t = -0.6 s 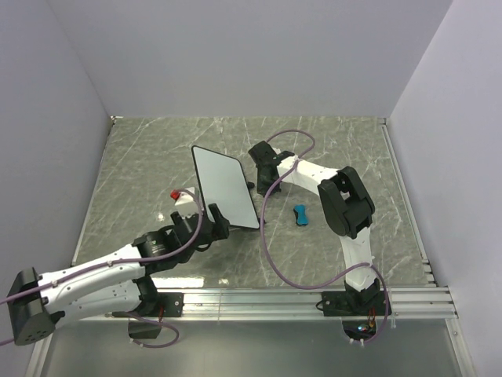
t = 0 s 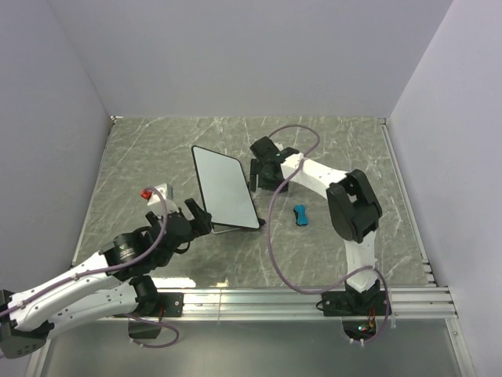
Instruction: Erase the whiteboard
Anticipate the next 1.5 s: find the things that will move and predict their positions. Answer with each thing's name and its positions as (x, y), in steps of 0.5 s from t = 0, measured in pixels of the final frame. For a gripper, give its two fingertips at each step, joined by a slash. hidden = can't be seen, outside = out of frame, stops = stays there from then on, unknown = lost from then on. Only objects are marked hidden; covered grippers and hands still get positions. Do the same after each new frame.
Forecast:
robot's left gripper: (183, 222)/(209, 213) (177, 201)/(204, 192) (182, 184)/(213, 175) (179, 184)/(210, 175)
robot's right gripper: (256, 190)/(277, 191) (262, 195)/(285, 196) (275, 205)/(293, 202) (293, 217)/(309, 212)

